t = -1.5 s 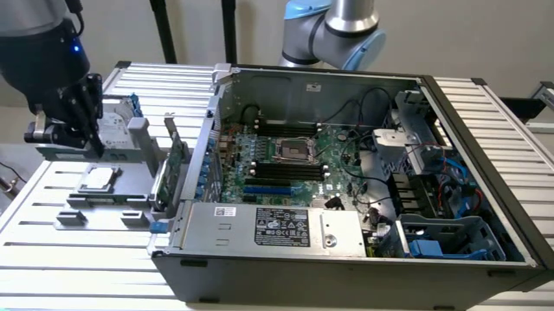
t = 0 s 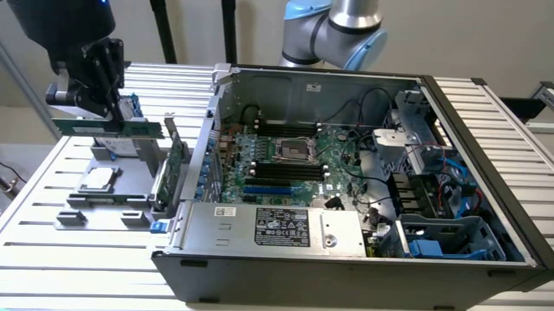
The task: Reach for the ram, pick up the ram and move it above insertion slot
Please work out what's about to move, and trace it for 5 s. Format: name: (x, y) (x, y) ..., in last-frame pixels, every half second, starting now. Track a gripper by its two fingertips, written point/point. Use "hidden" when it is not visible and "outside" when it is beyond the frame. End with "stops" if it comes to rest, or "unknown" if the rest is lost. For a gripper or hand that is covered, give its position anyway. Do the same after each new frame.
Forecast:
green RAM stick: (108, 129) (123, 126) (137, 125) (151, 123) (166, 121) (181, 119) (196, 118) (212, 117) (227, 115) (242, 113) (256, 111)
black robot gripper: (115, 130)/(119, 125) (130, 129)/(132, 124) (143, 127)/(146, 122) (158, 124)/(160, 119) (172, 123)/(174, 117) (187, 121)/(189, 116) (202, 120)/(204, 115) (218, 118)/(220, 113) (233, 116)/(234, 111) (248, 114)/(249, 109) (262, 112)/(263, 107)

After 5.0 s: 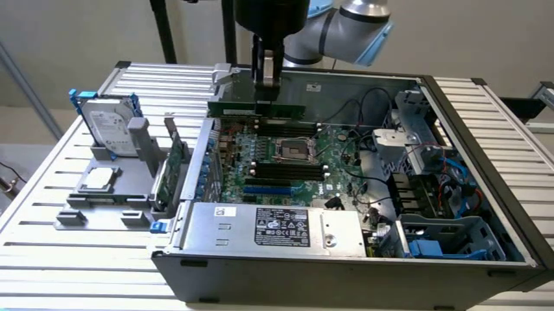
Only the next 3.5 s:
green RAM stick: (256, 111) (268, 107) (278, 104) (285, 100) (292, 97) (296, 96) stops
black robot gripper: (262, 112)/(263, 107) (274, 109)/(275, 104) (285, 106)/(285, 100) (292, 102)/(292, 97) (298, 98)/(298, 93) (302, 98)/(302, 92) stops

